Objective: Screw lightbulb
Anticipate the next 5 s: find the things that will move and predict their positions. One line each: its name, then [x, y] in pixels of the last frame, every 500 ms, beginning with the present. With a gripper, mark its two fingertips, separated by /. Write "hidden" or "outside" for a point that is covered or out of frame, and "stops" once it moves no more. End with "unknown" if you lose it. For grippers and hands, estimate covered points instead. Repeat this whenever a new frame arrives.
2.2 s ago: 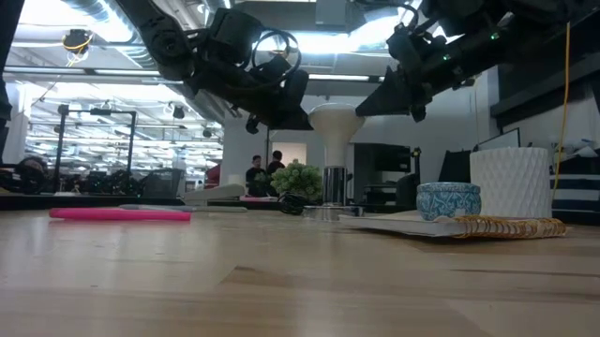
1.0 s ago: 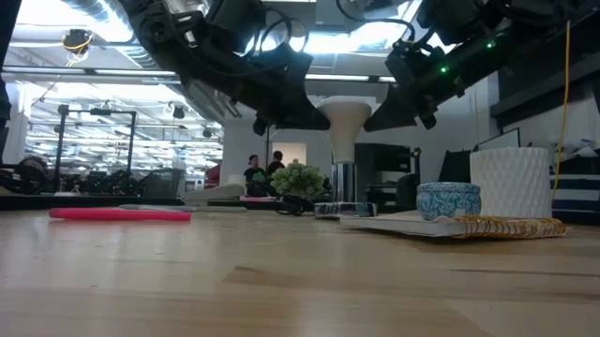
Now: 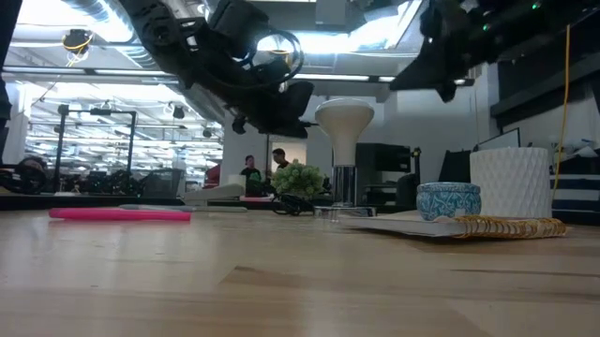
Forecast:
white lightbulb: [344, 134] [344, 134] [340, 134] [345, 135] [352, 138] [352, 135] [351, 134] [354, 131] [359, 133] [366, 137] [366, 137]
chrome lamp socket base: [345, 197] [345, 197] [341, 197] [348, 197] [356, 198] [351, 197] [347, 197] [361, 193] stops
bundled black power cord: [293, 204] [293, 204] [292, 204] [295, 204] [303, 205] [302, 206] [302, 206] [323, 206] stops
robot's left gripper: [304, 135]/[304, 135] [319, 114]/[319, 114] [322, 117]/[322, 117] [319, 120]/[319, 120] [321, 118]/[321, 118] [328, 109]/[328, 109] [331, 104]/[331, 104] [332, 101]/[332, 101] [333, 96]/[333, 96] [334, 71]/[334, 71] [325, 95]/[325, 95]
robot's right gripper: [391, 92]/[391, 92] [372, 98]/[372, 98] [368, 111]/[368, 112] [369, 113]/[369, 113] [374, 117]/[375, 117] [366, 116]/[366, 117] [363, 121]/[364, 122] [365, 107]/[365, 107] [372, 122]/[372, 123] [389, 95]/[390, 95] [402, 75]/[402, 76]

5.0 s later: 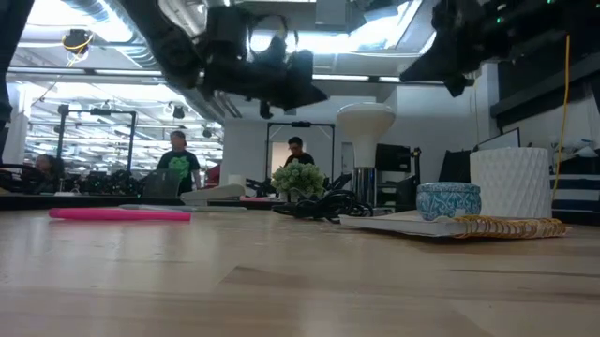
white lightbulb: [366, 137] [366, 137] [367, 136] [369, 136] [374, 135] [383, 130] [376, 127] [358, 128] [352, 128] stops
chrome lamp socket base: [364, 197] [364, 197] [366, 197] [369, 197] [375, 197] [387, 195] [383, 193] [360, 196] [352, 197] stops
bundled black power cord: [323, 206] [323, 206] [325, 206] [327, 206] [333, 206] [344, 206] [333, 206] [309, 206] [299, 206] stops
robot's left gripper: [325, 95]/[325, 95] [343, 115]/[343, 115] [347, 119]/[347, 119] [347, 123]/[347, 123] [352, 120]/[352, 120] [354, 127]/[354, 127] [351, 120]/[351, 120] [320, 115]/[320, 115] [320, 110]/[320, 110] [324, 111]/[324, 111] [327, 110]/[327, 110]
robot's right gripper: [402, 75]/[402, 76] [394, 99]/[394, 100] [387, 115]/[387, 115] [392, 125]/[393, 125] [395, 130]/[395, 130] [400, 134]/[401, 134] [378, 146]/[378, 146] [367, 155]/[368, 156] [401, 119]/[402, 119] [394, 90]/[394, 91] [380, 94]/[380, 94]

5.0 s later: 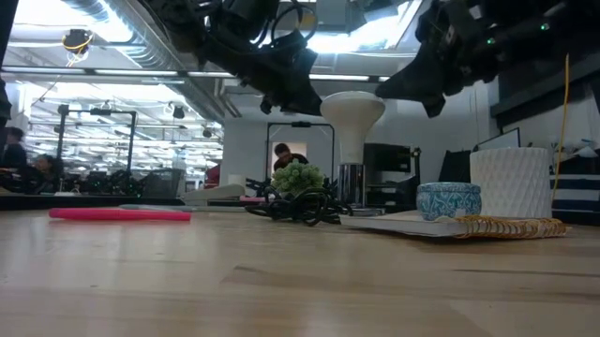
bundled black power cord: [299, 206] [299, 206] [305, 206] [311, 207] stops
robot's left gripper: [327, 111]/[327, 111] [328, 113]/[328, 113] [327, 115]/[327, 115] [330, 115]/[330, 115] [323, 123]/[323, 123] [308, 133]/[308, 133] [318, 108]/[318, 108] [324, 106]/[324, 106] [327, 105]/[327, 105] [334, 107]/[334, 107] [337, 105]/[337, 105]
robot's right gripper: [378, 93]/[378, 94] [375, 103]/[375, 103] [380, 115]/[380, 115] [383, 121]/[383, 121] [381, 117]/[381, 117] [396, 124]/[396, 124] [418, 78]/[418, 78] [405, 79]/[405, 79] [410, 72]/[410, 72] [396, 94]/[396, 94] [396, 103]/[396, 104]

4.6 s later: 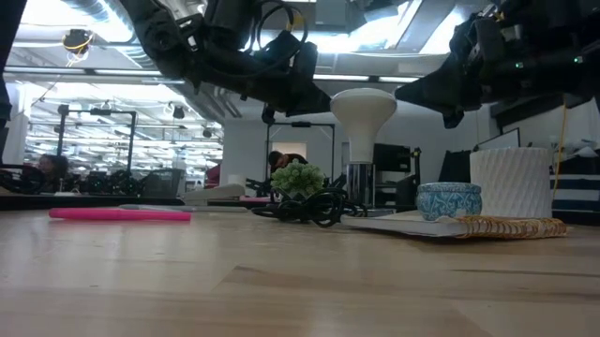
bundled black power cord: [310, 207] [310, 207] [314, 207] [318, 208] [318, 208] [315, 208] [315, 208] [315, 208] [315, 208] [315, 208] [334, 208]
robot's left gripper: [335, 106]/[335, 106] [337, 104]/[337, 104] [340, 103]/[340, 103] [339, 106]/[339, 106] [343, 108]/[343, 108] [328, 140]/[328, 140] [307, 147]/[307, 147] [318, 120]/[318, 120] [330, 109]/[330, 109] [333, 106]/[333, 106] [338, 102]/[338, 102]
robot's right gripper: [396, 95]/[396, 96] [396, 104]/[396, 105] [396, 105]/[396, 106] [397, 108]/[397, 109] [397, 111]/[397, 112] [397, 112]/[397, 112] [401, 89]/[401, 90] [403, 90]/[403, 91] [399, 100]/[399, 101] [398, 104]/[399, 104] [399, 109]/[399, 109]

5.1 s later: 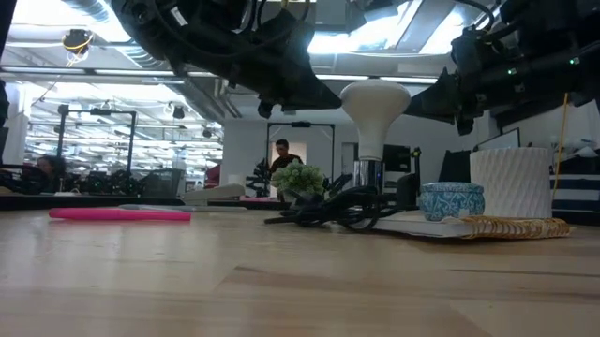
white lightbulb: [373, 120] [372, 120] [370, 121] [369, 121] [368, 121] [367, 121] [367, 121] [375, 120] [375, 119] [373, 112] [368, 108]
bundled black power cord: [340, 209] [340, 209] [340, 209] [340, 209] [340, 209] [340, 209] [340, 209] [358, 210] stops
notebook with gold spiral: [459, 226] [459, 226] [459, 226] [459, 226] [459, 226] [459, 226] [459, 226] [480, 226] [494, 227] stops
blue patterned ceramic pot: [452, 201] [452, 201] [452, 201] [452, 201] [452, 201] [452, 201] [452, 201] [467, 202] [482, 203] stops
robot's left gripper: [337, 104]/[337, 104] [339, 99]/[339, 99] [338, 103]/[338, 103] [333, 108]/[333, 108] [311, 105]/[311, 105] [329, 111]/[329, 111] [336, 104]/[336, 104] [336, 102]/[336, 102] [340, 102]/[340, 102] [343, 88]/[343, 88] [339, 92]/[339, 92]
robot's right gripper: [399, 109]/[399, 109] [398, 104]/[398, 104] [398, 102]/[398, 103] [404, 77]/[404, 78] [412, 73]/[411, 74] [403, 94]/[403, 95] [402, 100]/[402, 100] [401, 108]/[401, 108] [401, 108]/[401, 108] [399, 99]/[399, 99] [399, 93]/[399, 94]

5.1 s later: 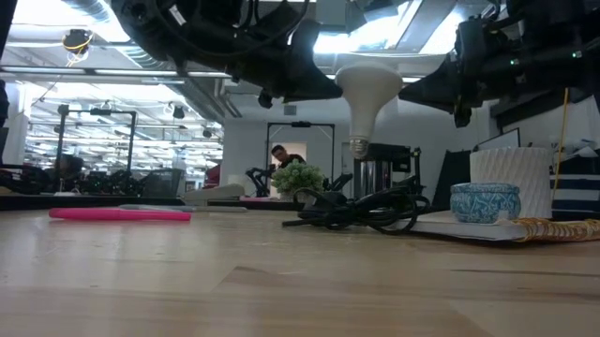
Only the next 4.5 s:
white lightbulb: [367, 108] [365, 117] [307, 183] [218, 185] [199, 183] [257, 182] [299, 183] [259, 181] [197, 180] [176, 180]
robot's left gripper: [338, 93]/[338, 93] [336, 101]/[336, 101] [330, 114]/[330, 114] [269, 178]/[269, 178] [275, 172]/[275, 172] [306, 63]/[306, 63] outside [186, 1]/[186, 1] [171, 41]/[171, 41] [161, 75]/[161, 75]
robot's right gripper: [399, 94]/[399, 94] [400, 101]/[400, 101] [396, 118]/[396, 118] [395, 124]/[396, 125] [395, 124]/[396, 125] [395, 124]/[395, 124] [411, 34]/[410, 35] outside outside [475, 34]/[475, 35]

